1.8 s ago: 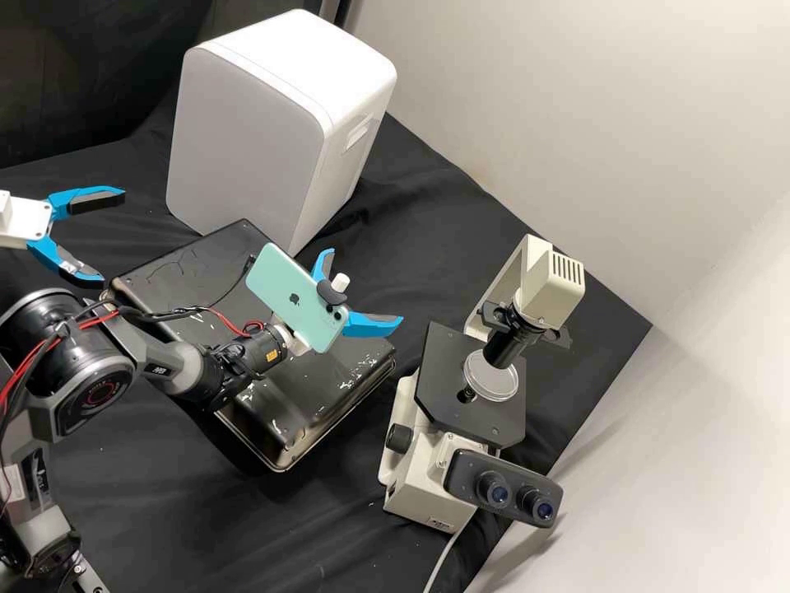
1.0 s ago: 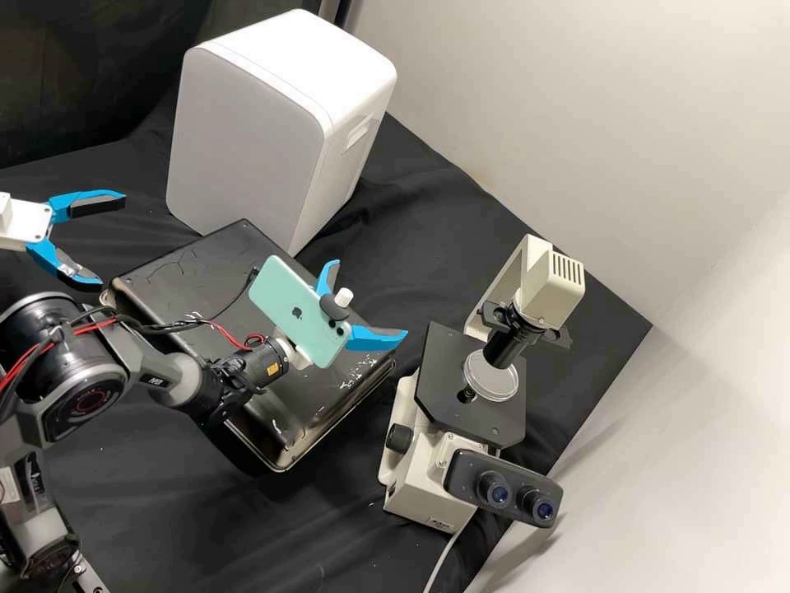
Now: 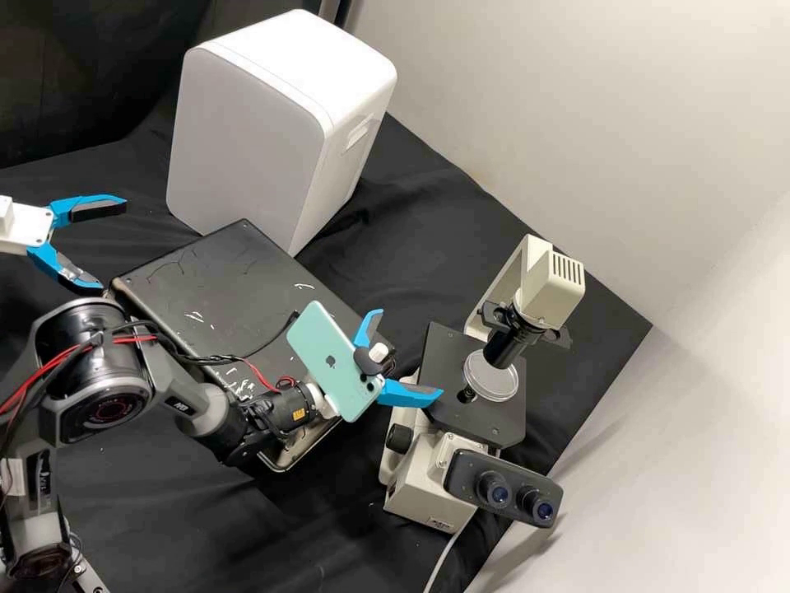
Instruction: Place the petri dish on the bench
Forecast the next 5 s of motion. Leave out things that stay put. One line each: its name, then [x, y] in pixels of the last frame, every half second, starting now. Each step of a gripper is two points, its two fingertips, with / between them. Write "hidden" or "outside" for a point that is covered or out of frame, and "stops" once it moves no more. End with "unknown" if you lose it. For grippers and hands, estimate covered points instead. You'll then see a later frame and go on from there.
clear petri dish: [491, 376] [491, 376] [491, 376] [491, 376] [491, 374] [490, 367] [490, 366] [490, 366] [497, 371] [510, 381] [510, 381]
left gripper: [127, 203]/[104, 288] [128, 205]/[106, 291] [128, 208]/[106, 295] [128, 212]/[106, 298] [128, 218]/[105, 303] [128, 223]/[105, 308] [128, 224]/[106, 309] [129, 224]/[106, 311] [132, 229]/[110, 315] [138, 235]/[118, 322] [138, 235]/[118, 323]
right gripper: [383, 310]/[444, 392] [400, 320]/[460, 402] [420, 326]/[480, 409] [438, 328]/[498, 411] [444, 320]/[507, 398] [443, 311]/[508, 387] [446, 318]/[508, 396] [448, 324]/[509, 402] [458, 328]/[520, 409] [483, 348]/[539, 440] [483, 348]/[539, 439]

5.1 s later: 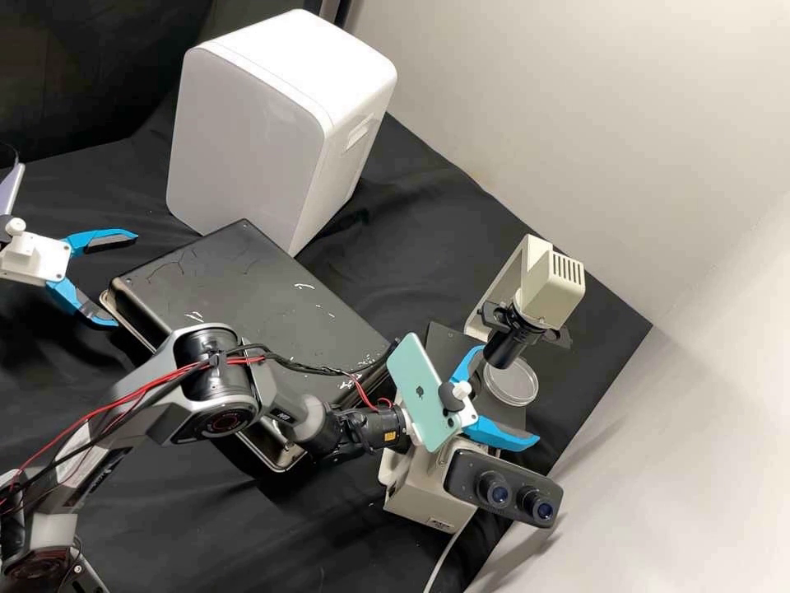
clear petri dish: [510, 381] [510, 381] [510, 381] [510, 381] [510, 380] [508, 376] [505, 370] [503, 365] stops
right gripper: [483, 346]/[539, 437] [486, 335]/[539, 426] [483, 329]/[537, 416] [480, 324]/[536, 410] [479, 321]/[534, 399] [482, 323]/[531, 390] [489, 329]/[526, 382] [492, 335]/[523, 378] [492, 343]/[523, 381] [489, 344]/[523, 386] [489, 337]/[524, 394]

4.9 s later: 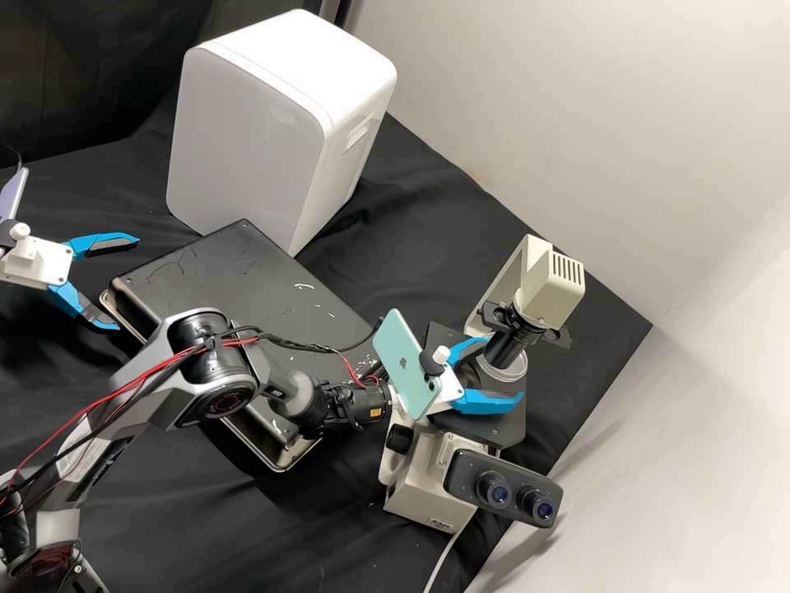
clear petri dish: [500, 363] [500, 361] [500, 358] [500, 358] [500, 358] [500, 357] [499, 354] [499, 351] [494, 349] [488, 347] [487, 348]
right gripper: [490, 338]/[525, 394] [477, 322]/[523, 389] [467, 309]/[523, 385] [472, 308]/[529, 384] [478, 308]/[537, 384] [478, 306]/[536, 379] [478, 306]/[534, 374] [479, 305]/[531, 368] [470, 308]/[514, 367] [458, 312]/[493, 368] [454, 311]/[495, 373]

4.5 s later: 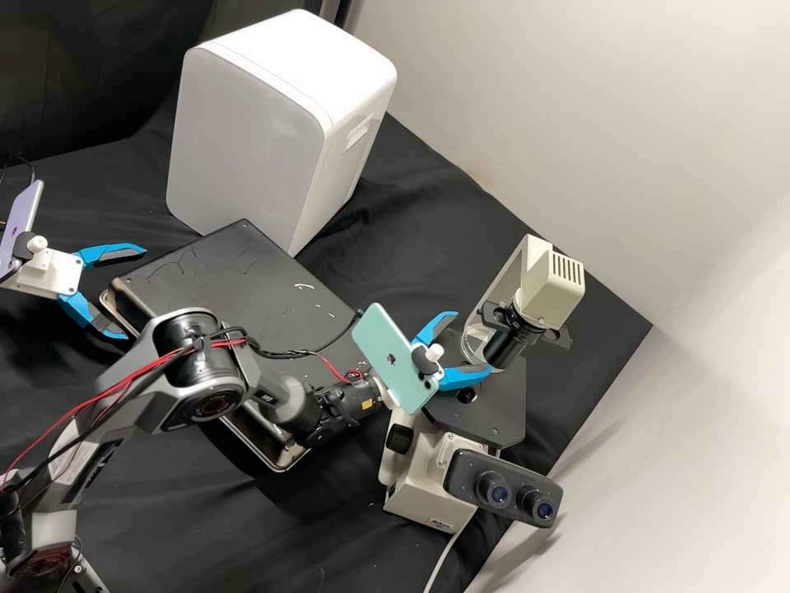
right gripper: [458, 313]/[492, 368] [454, 311]/[495, 373] [449, 310]/[497, 378] [448, 309]/[501, 383] [458, 312]/[513, 387] [468, 315]/[524, 392] [476, 317]/[530, 391] [480, 320]/[529, 384] [482, 321]/[526, 377] [484, 321]/[521, 370] [466, 314]/[497, 368]

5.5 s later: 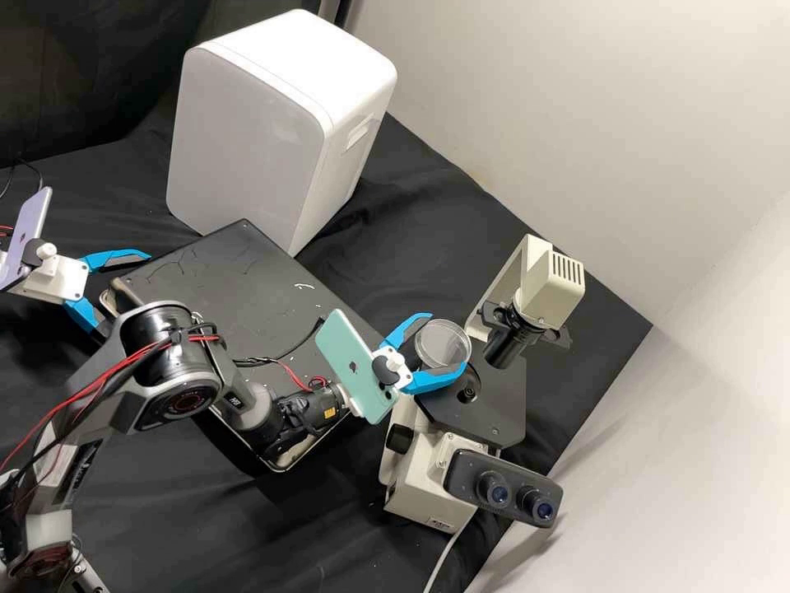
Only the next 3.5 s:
clear petri dish: [442, 346] [429, 344] [415, 342] [401, 341] [366, 351] [351, 341] [346, 339] [338, 334]
right gripper: [432, 314]/[465, 364] [419, 313]/[452, 364] [406, 311]/[438, 363] [391, 311]/[423, 363] [358, 321]/[387, 373] [342, 311]/[374, 362] [335, 309]/[368, 360] [327, 305]/[360, 355]

